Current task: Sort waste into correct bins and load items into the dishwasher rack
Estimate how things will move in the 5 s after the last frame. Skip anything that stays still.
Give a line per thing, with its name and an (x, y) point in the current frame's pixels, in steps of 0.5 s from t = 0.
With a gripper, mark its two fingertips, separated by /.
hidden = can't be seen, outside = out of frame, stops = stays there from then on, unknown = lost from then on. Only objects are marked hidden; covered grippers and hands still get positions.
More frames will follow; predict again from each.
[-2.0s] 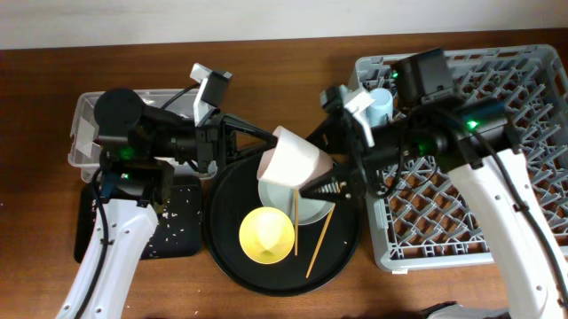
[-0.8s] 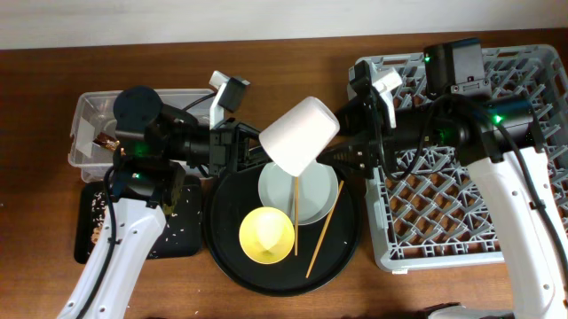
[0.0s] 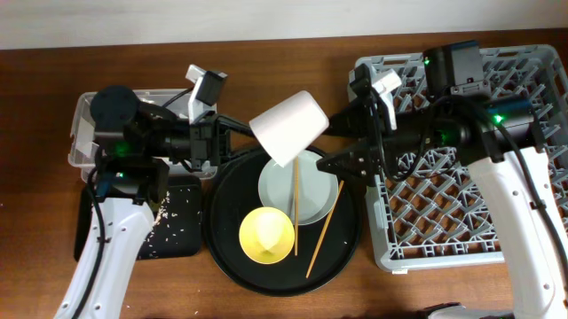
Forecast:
pale pink cup: (288, 127) (283, 125) (307, 141) (309, 143) (309, 144) (305, 145) (314, 146) (365, 151) (405, 155) (399, 159) (396, 165)
robot's left gripper: (268, 141)/(268, 141) (260, 138)/(260, 138) (286, 156)/(286, 156) (286, 156)/(286, 156) (286, 156)/(286, 156) (286, 156)/(286, 156) (248, 121)/(247, 127) (222, 127)/(224, 122) (209, 145)/(221, 139) stops
robot's right gripper: (320, 164)/(321, 128) (340, 140)/(339, 97) (349, 137)/(342, 89) (338, 150)/(325, 101) (326, 162)/(311, 112) (317, 153)/(310, 127) (313, 146)/(314, 124) (387, 142)/(412, 138) (396, 141)/(420, 140) (391, 146)/(414, 145) (385, 153)/(417, 151)

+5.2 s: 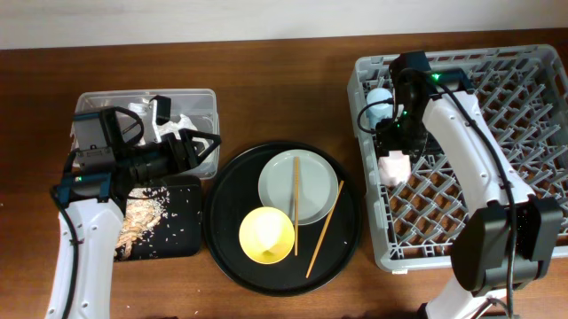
yellow bowl: (266, 235) (266, 235) (266, 235) (266, 235) (264, 233) (315, 181) (353, 149) (387, 123) (422, 97) (426, 104) (424, 119)
robot's left gripper: (204, 145)/(219, 139) (204, 183)/(224, 176) (114, 188)/(145, 157) (109, 195)/(139, 162) stops
robot's right gripper: (385, 153)/(417, 151) (357, 153)/(386, 149) (237, 251)/(256, 224) (240, 263)/(250, 248) (250, 254)/(250, 254) (272, 203)/(272, 203) (399, 130)/(399, 130) (413, 92)/(413, 92) (454, 101)/(453, 104) (458, 107)/(459, 114) (351, 157)/(367, 156)

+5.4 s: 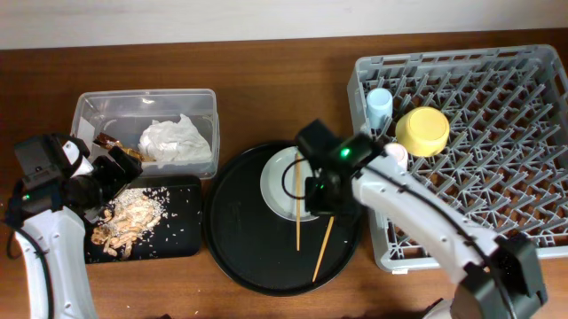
wooden chopstick: (328, 232) (329, 225) (331, 209) (391, 160) (455, 146) (453, 165) stops
wooden chopstick: (298, 201) (298, 201) (297, 199) (295, 198) (294, 198) (293, 198) (294, 198) (294, 198) (294, 199) (313, 191) (402, 148)
robot's right gripper: (321, 211)/(327, 211) (327, 227)/(332, 229) (330, 225)/(330, 225) (418, 143)/(419, 143) (452, 143)/(490, 132) (362, 127)/(397, 117) (285, 177)/(307, 174) (291, 192)/(300, 191) (291, 190)/(297, 190) (295, 186)/(296, 186) (445, 100)/(445, 100)

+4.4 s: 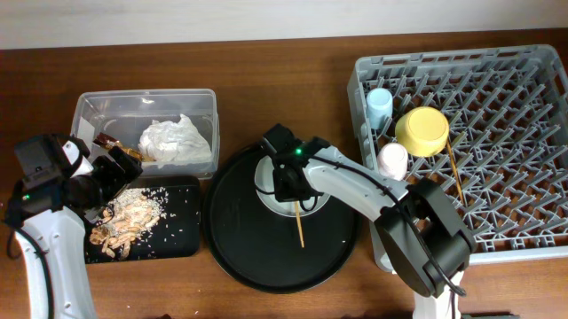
wooden chopstick: (295, 199) (384, 156) (473, 113) (448, 133) (438, 149) hidden hidden hidden (436, 149) stops
light grey plate: (294, 179) (294, 179) (294, 179) (294, 179) (294, 179) (294, 179) (296, 177) (298, 176) (313, 169) (382, 139) (451, 110)
robot's right gripper: (293, 192)/(294, 192) (419, 98)/(420, 97) (468, 106)/(468, 106) (441, 119)/(461, 116) (367, 138)/(384, 140) (249, 189)/(269, 176) (251, 204)/(270, 191) (263, 202)/(264, 201) (263, 168)/(263, 168) (390, 99)/(391, 99) (443, 114)/(443, 114)

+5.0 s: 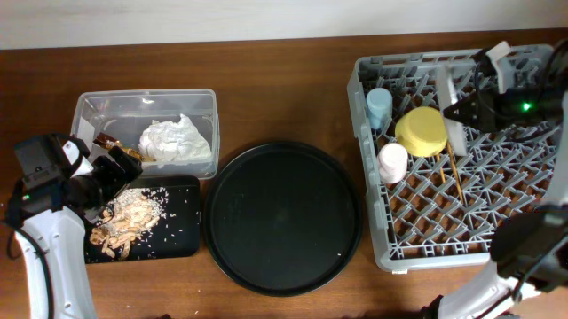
light grey plate: (451, 110) (458, 120) (461, 139) (461, 143) hidden hidden (461, 143) stops
robot's left gripper: (109, 195)/(139, 162) (109, 195)/(139, 162) (109, 195)/(139, 162) (109, 195)/(139, 162) (109, 195)/(139, 162) (109, 195)/(139, 162) (109, 196)/(139, 162) (109, 196)/(139, 162) (109, 196)/(139, 162) (109, 196)/(139, 162) (123, 209)/(160, 182)
robot's right gripper: (443, 114)/(443, 114) (450, 117)/(460, 114) (473, 90)/(497, 97) (388, 101)/(434, 95) (308, 142)/(351, 120) (371, 165)/(427, 123) (430, 242)/(492, 218) (378, 196)/(424, 182) (373, 202)/(416, 190) stops

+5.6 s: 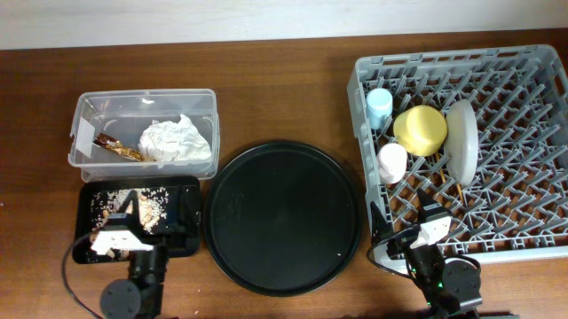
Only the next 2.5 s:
robot's left gripper: (135, 191)/(179, 187) (152, 204)/(198, 202) stops

